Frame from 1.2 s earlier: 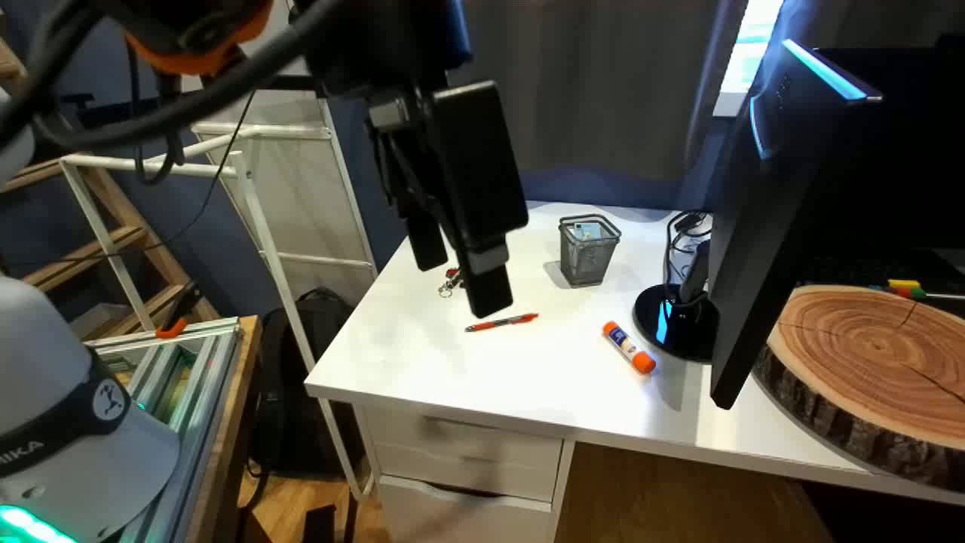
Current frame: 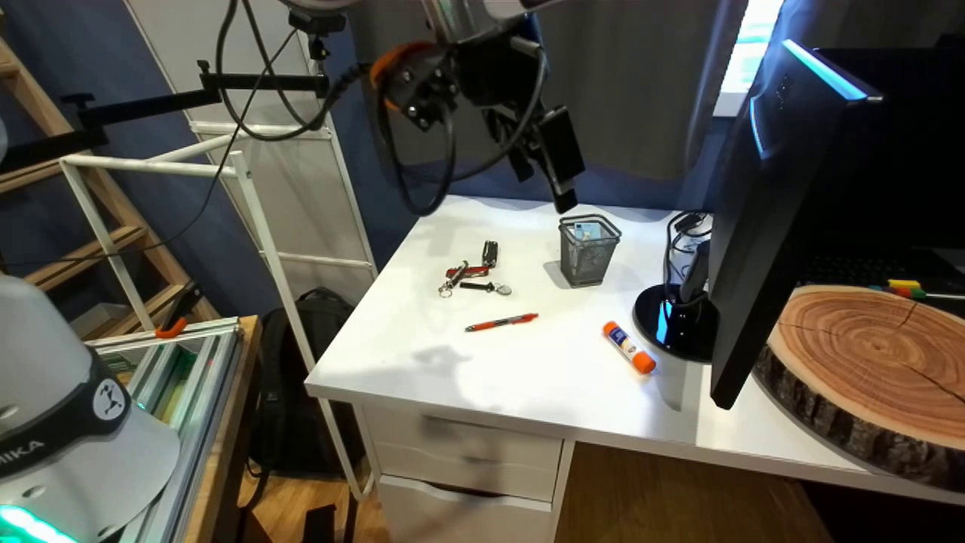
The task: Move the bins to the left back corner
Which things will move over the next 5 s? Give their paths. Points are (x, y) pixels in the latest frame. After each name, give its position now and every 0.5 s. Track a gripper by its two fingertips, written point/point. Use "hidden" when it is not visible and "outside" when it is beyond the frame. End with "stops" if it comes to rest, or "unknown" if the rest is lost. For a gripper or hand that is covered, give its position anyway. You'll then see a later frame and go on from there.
gray mesh bin: (588, 250) (588, 250) (588, 250) (588, 250) (587, 251) (586, 252) (588, 244) (586, 216) (564, 175) (541, 151) (511, 160)
gripper: (567, 209)/(529, 181) (625, 201)/(588, 173) (607, 221)/(578, 196) (588, 237)/(567, 214) (618, 245)/(600, 217) (615, 261)/(602, 241) (603, 264)/(600, 259) (614, 197)/(613, 195) (591, 143)/(589, 141) (544, 152)/(542, 151) (515, 146)/(513, 145)

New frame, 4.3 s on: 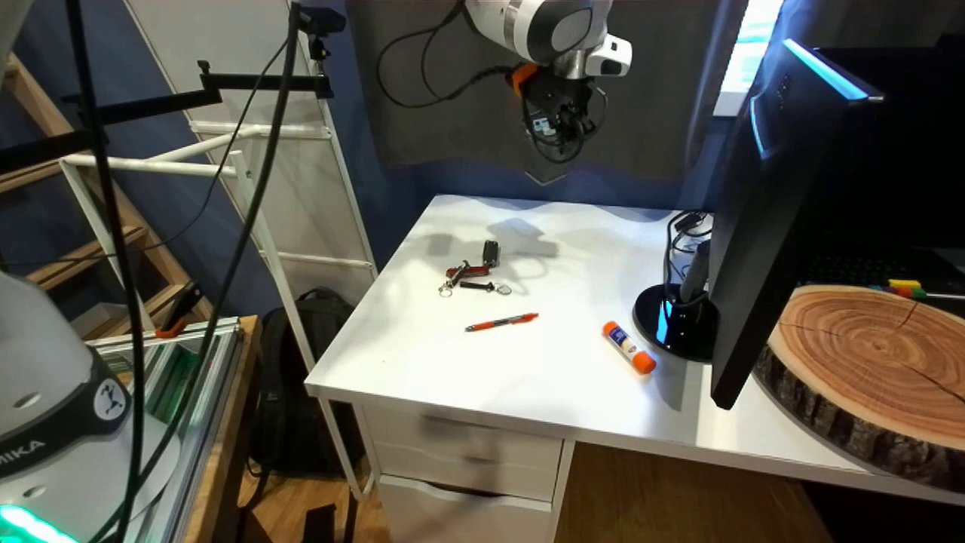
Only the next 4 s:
gray mesh bin: (550, 148) (521, 157) (492, 166) (466, 175) (448, 182) (434, 191) (434, 202) (435, 207) (436, 210)
gripper: (566, 153)/(565, 151) (515, 144)/(513, 143) (514, 154)/(512, 152) (484, 171)/(481, 170) (458, 177)/(456, 176) (457, 188)/(454, 188) (457, 196)/(455, 195) (457, 204)/(451, 203) (474, 193)/(450, 189)

